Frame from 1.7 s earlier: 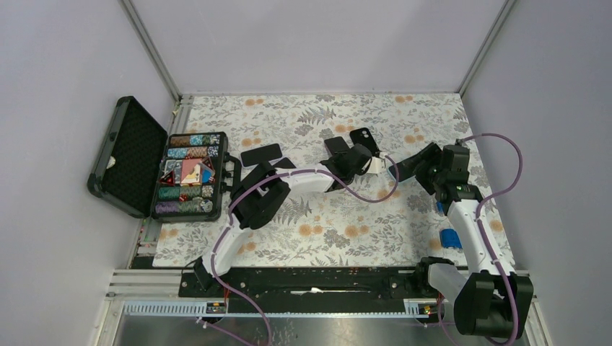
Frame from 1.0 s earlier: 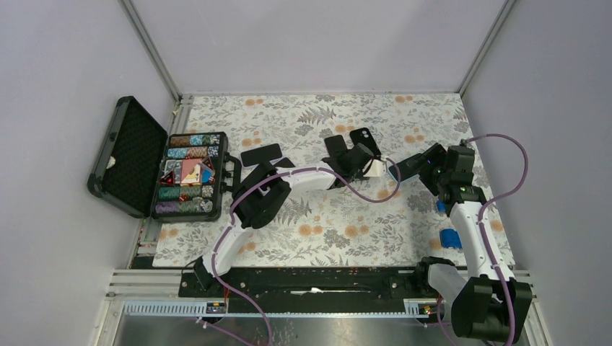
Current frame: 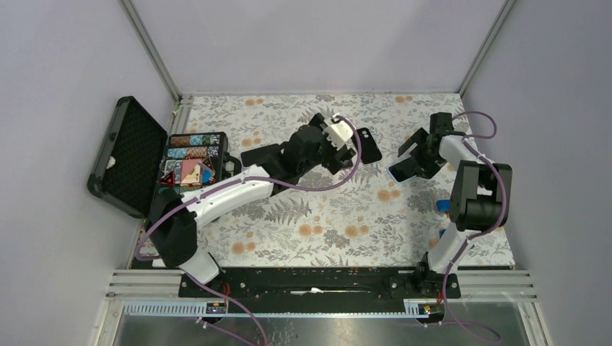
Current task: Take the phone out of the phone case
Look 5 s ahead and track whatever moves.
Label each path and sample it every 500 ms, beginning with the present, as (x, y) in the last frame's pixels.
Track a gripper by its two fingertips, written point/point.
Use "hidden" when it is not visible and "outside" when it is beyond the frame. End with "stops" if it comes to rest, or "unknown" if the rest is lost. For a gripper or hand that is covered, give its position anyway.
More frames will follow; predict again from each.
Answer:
phone in light blue case: (404, 162) (404, 162) (404, 162) (404, 162) (404, 162) (404, 163) (393, 172) (368, 187) stops
robot's left gripper: (325, 131)/(345, 153) (317, 132)/(339, 153) (310, 129)/(333, 150) (306, 127)/(330, 146) (311, 132)/(334, 150) (311, 134)/(335, 152) (310, 134)/(334, 152) (310, 135)/(334, 152) (302, 135)/(328, 148) (284, 128)/(313, 137) (277, 127)/(306, 133)
robot's right gripper: (400, 156)/(418, 174) (395, 155)/(412, 173) (393, 155)/(411, 171) (393, 156)/(414, 169) (430, 146)/(430, 146) (420, 148)/(420, 148) (411, 161)/(411, 161) (390, 178)/(390, 178) (382, 164)/(402, 181) (370, 175)/(384, 196) (371, 177)/(383, 198)

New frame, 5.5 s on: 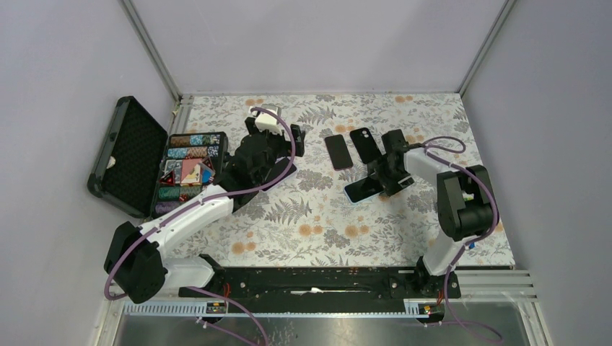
phone in light blue case: (366, 188) (363, 184) (362, 183) (362, 185) (357, 194) (346, 190) (335, 186) (332, 174) (335, 143) (337, 134) (336, 132)
robot's left gripper: (274, 126)/(303, 131) (272, 127)/(301, 131) (270, 127)/(299, 130) (274, 131)/(301, 133) (304, 162)/(324, 168) (321, 185)/(337, 188) (334, 184)/(336, 185) (332, 183)/(333, 183) (333, 143)/(334, 143) (336, 132)/(336, 132) (335, 133)/(335, 133)
robot's right gripper: (370, 176)/(382, 194) (363, 165)/(377, 184) (361, 170)/(379, 186) (363, 174)/(379, 186) (357, 179)/(375, 189) (342, 172)/(356, 183) (332, 170)/(345, 181) (334, 162)/(347, 174) (336, 170)/(342, 172) (338, 170)/(339, 165) (338, 158)/(338, 156)

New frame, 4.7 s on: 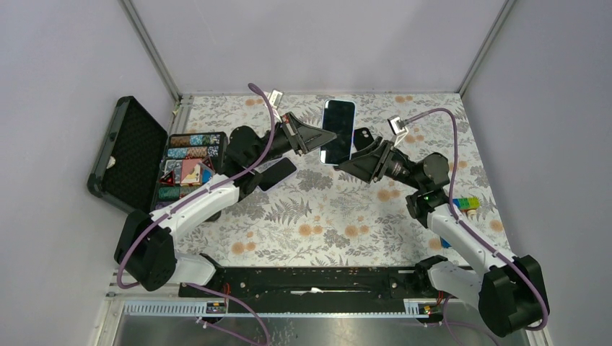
phone in light blue case: (338, 132) (335, 133) (330, 143) (327, 157) (325, 155) (320, 144) (317, 135) (316, 132) stops
robot's left gripper: (335, 133)/(336, 133) (335, 134)/(335, 134) (320, 133)/(326, 136) (321, 141)/(325, 143) (323, 142)/(323, 142) (307, 129)/(307, 129) (304, 117)/(304, 117) (304, 115)/(304, 115) stops
robot's right gripper: (339, 164)/(338, 159) (337, 156)/(336, 155) (333, 164)/(333, 164) (335, 181)/(335, 180) (335, 180)/(335, 179) (344, 165)/(342, 157) (347, 155)/(345, 151) (346, 143)/(343, 142) stops

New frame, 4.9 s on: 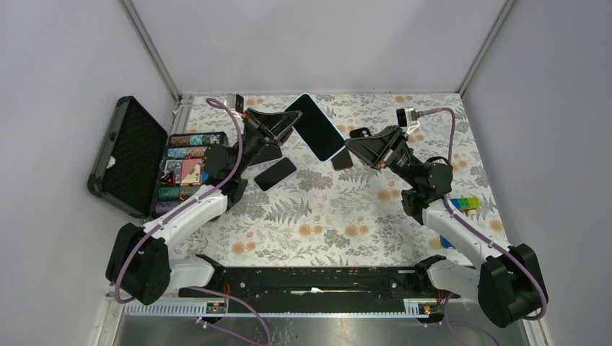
phone in light blue case: (316, 127) (318, 128) (320, 129) (319, 129) (321, 128) (324, 125) (329, 129) (327, 129) (323, 129) (320, 124) (318, 118)
robot's left gripper: (302, 112)/(301, 111) (310, 112)/(308, 111) (311, 113)/(309, 112) (309, 114)/(308, 113) (313, 115)/(312, 113) (319, 112)/(317, 111) (321, 114)/(319, 112) (320, 113)/(318, 112) (315, 114)/(314, 112) (310, 109)/(309, 108) (309, 102)/(307, 101)

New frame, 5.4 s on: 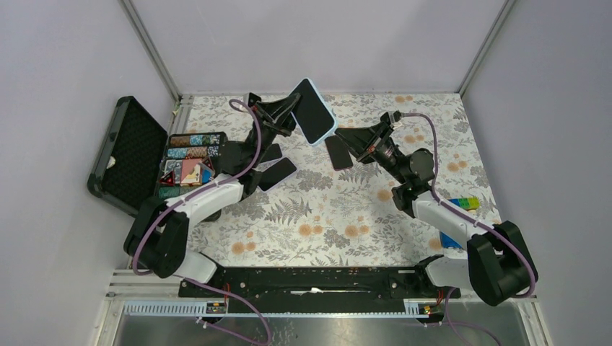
phone in light blue case: (313, 112) (320, 112) (324, 113) (324, 113) (324, 115) (324, 117) (324, 116) (324, 116) (324, 113) stops
robot's left gripper: (302, 95)/(300, 94) (303, 93)/(302, 92) (311, 98)/(310, 96) (311, 99)/(309, 97) (312, 101)/(311, 100) (313, 102)/(312, 101) (311, 102)/(310, 101) (312, 101)/(311, 100) (311, 100)/(310, 98) stops
robot's right gripper: (337, 129)/(337, 129) (337, 149)/(338, 148) (326, 155)/(330, 148) (323, 139)/(325, 137) (324, 142)/(326, 141) (323, 147)/(325, 144) (326, 143)/(328, 142) (332, 157)/(340, 155) (326, 151)/(333, 142) (326, 140)/(331, 134) (325, 136)/(326, 135)

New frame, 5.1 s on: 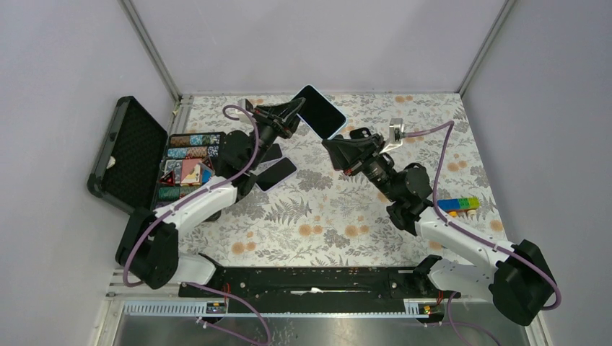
robot's right gripper: (325, 138)/(325, 138) (325, 150)/(325, 149) (317, 160)/(324, 148) (329, 148)/(337, 136) (328, 143)/(334, 135) (323, 137)/(326, 134) (319, 135)/(322, 133) (320, 153)/(326, 151) (325, 150)/(334, 144) (322, 140)/(324, 137) (322, 138)/(324, 135)

